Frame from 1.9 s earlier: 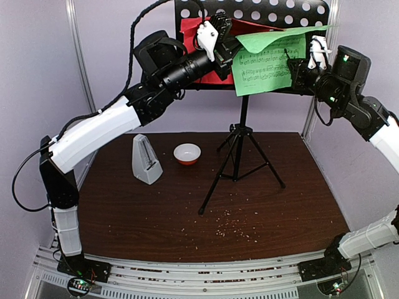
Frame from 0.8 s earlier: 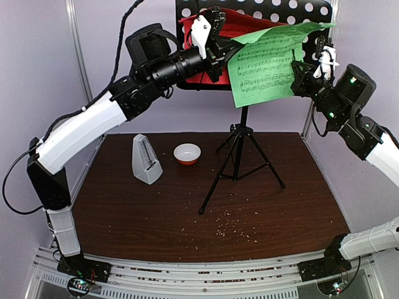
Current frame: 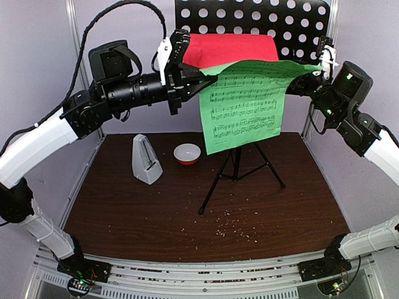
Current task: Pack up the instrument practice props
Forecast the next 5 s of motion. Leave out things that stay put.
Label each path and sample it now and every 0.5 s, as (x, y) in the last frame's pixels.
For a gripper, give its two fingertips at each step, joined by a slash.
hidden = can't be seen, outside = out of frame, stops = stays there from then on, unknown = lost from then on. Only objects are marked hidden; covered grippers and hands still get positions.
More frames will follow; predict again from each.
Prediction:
green sheet music: (247, 102) (215, 155) (184, 207) (171, 222) (170, 225) stops
left gripper: (217, 77)/(217, 79) (192, 134)/(192, 136) (167, 188)/(167, 190) (152, 206)/(152, 209) (135, 173)/(138, 176) (120, 134)/(133, 141) (125, 106)/(140, 120) (139, 86)/(154, 104) (150, 64)/(168, 86) (163, 42)/(182, 69) (181, 32)/(193, 63)
right gripper: (289, 65)/(293, 65) (284, 66)/(292, 66) (280, 68)/(292, 67) (282, 64)/(295, 65) (285, 70)/(291, 69) (273, 98)/(277, 97) (263, 103)/(265, 100) (262, 84)/(265, 81) (267, 62)/(270, 59) (269, 40)/(272, 37) (267, 22)/(270, 18)

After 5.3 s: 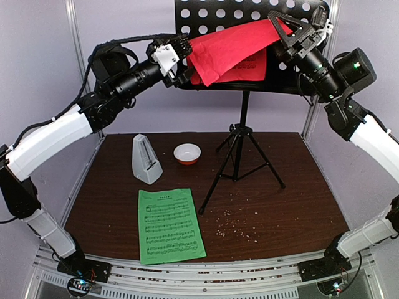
red sheet music: (233, 53) (233, 52) (225, 54) (224, 46) (226, 38) (226, 38) (223, 44) (224, 45) (213, 40) (172, 43) (121, 69)
left gripper: (190, 36)/(199, 66) (202, 35)/(203, 61) (202, 22)/(208, 28) (201, 8)/(203, 11) (202, 6)/(202, 8) (202, 6)/(203, 9) (204, 10)/(205, 13) (202, 12)/(203, 15) (180, 13)/(181, 16) (138, 21)/(139, 23) (102, 51)/(102, 54)
right gripper: (269, 15)/(272, 12) (263, 19)/(267, 16) (255, 28)/(258, 25) (257, 48)/(261, 45) (219, 73)/(222, 70) (201, 61)/(205, 58) (198, 58)/(202, 55) (201, 57)/(204, 55) (203, 58)/(207, 56) stops

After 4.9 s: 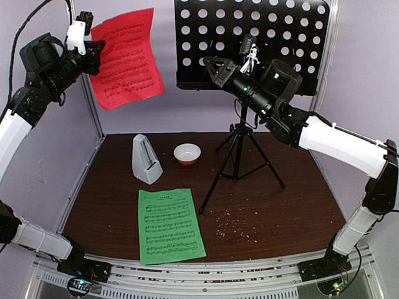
red sheet music: (125, 60) (106, 99) (134, 149) (157, 189) (161, 224) (154, 222) stops
left gripper: (105, 42)/(105, 44) (90, 86)/(90, 89) (119, 132)/(119, 135) (138, 167)/(138, 169) (139, 201)/(139, 204) (127, 194)/(130, 198) (117, 152)/(123, 152) (172, 155)/(177, 158) (217, 145)/(222, 149) (229, 145)/(232, 148) (231, 146)/(233, 149)
right gripper: (203, 60)/(206, 57) (202, 65)/(207, 62) (226, 82)/(233, 78) (264, 119)/(282, 119) (278, 145)/(288, 148) (280, 149)/(290, 153) (283, 148)/(292, 152) (291, 151)/(301, 148) (295, 150)/(305, 150) (294, 152)/(300, 151) (296, 152)/(300, 151)

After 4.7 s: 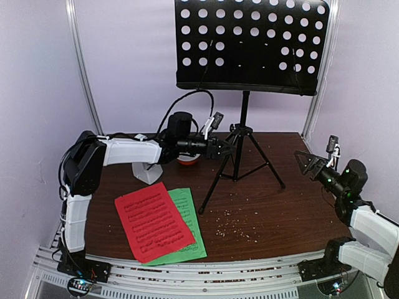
black tripod music stand: (249, 100) (245, 100) (243, 102) (245, 107) (246, 108) (246, 108) (247, 109) (249, 109) (256, 111) (240, 113) (238, 113)
left gripper: (233, 145)/(235, 148) (230, 147)/(232, 150) (231, 150)/(232, 152) (235, 155)/(239, 158) (221, 156)/(226, 158) (199, 154)/(205, 155) (184, 154)/(191, 155) (180, 158)/(187, 159) (177, 158)/(184, 159) (182, 158)/(188, 161) (183, 155)/(196, 166)
right gripper: (294, 152)/(299, 151) (297, 152)/(301, 151) (298, 151)/(302, 150) (280, 156)/(284, 155) (259, 159)/(265, 157) (242, 160)/(248, 157) (230, 162)/(237, 157) (228, 166)/(236, 160) (242, 163)/(248, 161) (234, 170)/(239, 167) (235, 169)/(241, 166)

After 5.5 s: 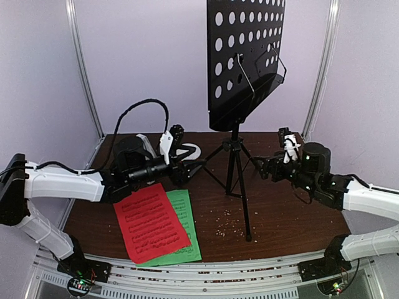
left gripper: (196, 148)/(206, 162) (215, 141)/(224, 154) (226, 137)/(235, 149) (227, 136)/(235, 149) (229, 136)/(235, 149) (228, 140)/(234, 148) (221, 141)/(227, 146) (215, 139)/(222, 144) (221, 140)/(229, 162) (224, 138)/(230, 160) (227, 137)/(231, 155)
right gripper: (252, 158)/(264, 159) (279, 162)/(285, 165) (293, 164)/(298, 168) stops

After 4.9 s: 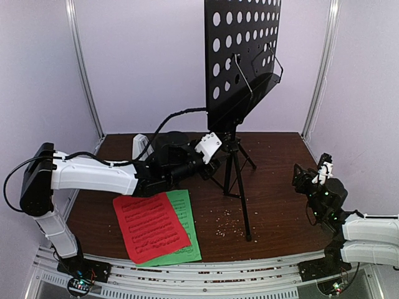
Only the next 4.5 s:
left gripper: (227, 137)/(231, 156) (228, 136)/(233, 152) (228, 138)/(233, 151) (226, 141)/(231, 149) (221, 144)/(225, 148) (216, 141)/(225, 151) (216, 137)/(225, 156) (220, 135)/(225, 153) (227, 135)/(230, 150) (223, 137)/(228, 149)

